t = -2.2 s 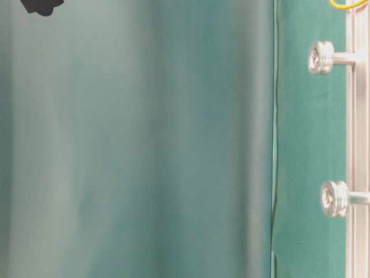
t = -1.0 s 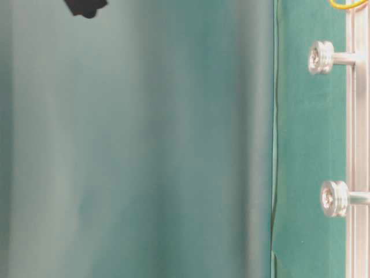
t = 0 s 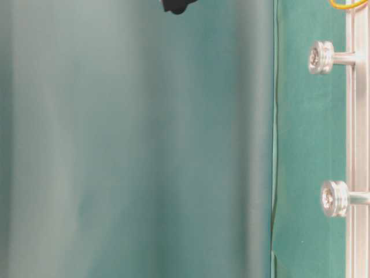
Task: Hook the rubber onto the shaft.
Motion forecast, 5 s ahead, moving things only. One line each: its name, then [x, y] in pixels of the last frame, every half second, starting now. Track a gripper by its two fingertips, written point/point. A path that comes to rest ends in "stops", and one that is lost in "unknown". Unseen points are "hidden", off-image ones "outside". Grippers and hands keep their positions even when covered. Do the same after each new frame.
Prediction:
orange rubber band: [348, 3] [348, 3] [348, 3] [350, 3] [351, 3] [326, 4] [274, 7] [250, 9] [252, 12] [251, 15] [248, 32]

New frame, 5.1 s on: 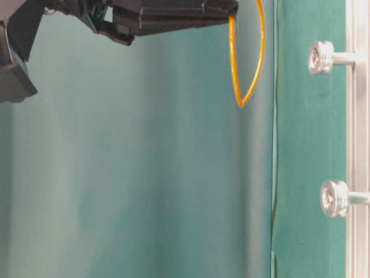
orange rubber band: [247, 36] [247, 38] [271, 45] [274, 44] [277, 47] [287, 52] [292, 53] [300, 48] [309, 42] [316, 36] [317, 34]
black robot gripper: [236, 7]/[235, 13] [236, 12]/[235, 17] [262, 20]/[260, 25] [268, 18]/[266, 24] [271, 23]/[269, 28] [279, 27]/[277, 33] [286, 25]/[284, 31] [297, 17]/[295, 23] [311, 9]/[309, 15] [325, 8]/[323, 12] [327, 7]/[325, 11]

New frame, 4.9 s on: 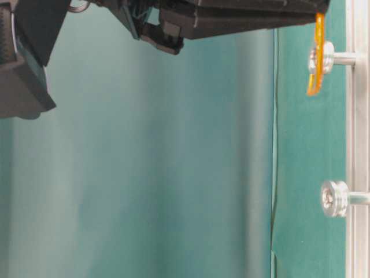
orange rubber band: [317, 34] [316, 37] [315, 41] [314, 44] [305, 70] [299, 95] [301, 107] [308, 115] [313, 122] [321, 127] [326, 131]
black robot gripper: [327, 5]/[325, 9] [325, 19]/[324, 20] [323, 34]/[323, 31] [321, 46]/[321, 40] [299, 103]/[300, 96] [281, 158]/[282, 151] [279, 185]/[280, 178] [294, 198]/[295, 192] [307, 209]/[308, 203] [326, 219]/[326, 213] [337, 228]/[338, 221]

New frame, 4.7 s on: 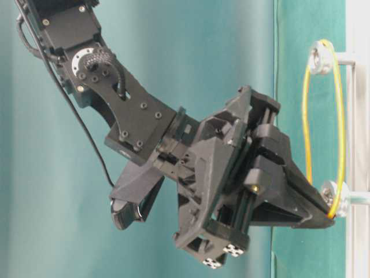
orange rubber band: [324, 129] [327, 132] [331, 133] [333, 131] [332, 128] stops
black robot gripper: [332, 223]/[333, 217] [340, 230]/[340, 224] [349, 233]/[349, 227] [355, 214]/[356, 207] [354, 183]/[354, 173] [352, 172]/[350, 151] [350, 161]/[347, 130] [349, 162]/[345, 116] [295, 162]/[300, 111] [221, 145]/[235, 99] [198, 130]/[208, 95]

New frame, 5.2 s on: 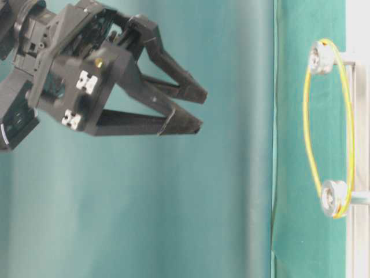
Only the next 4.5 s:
black robot gripper: [201, 126]/[206, 97] [205, 111]/[207, 106] [161, 65]/[164, 59] [152, 36]/[152, 27] [150, 24]/[148, 14] [151, 24]/[150, 14] stops

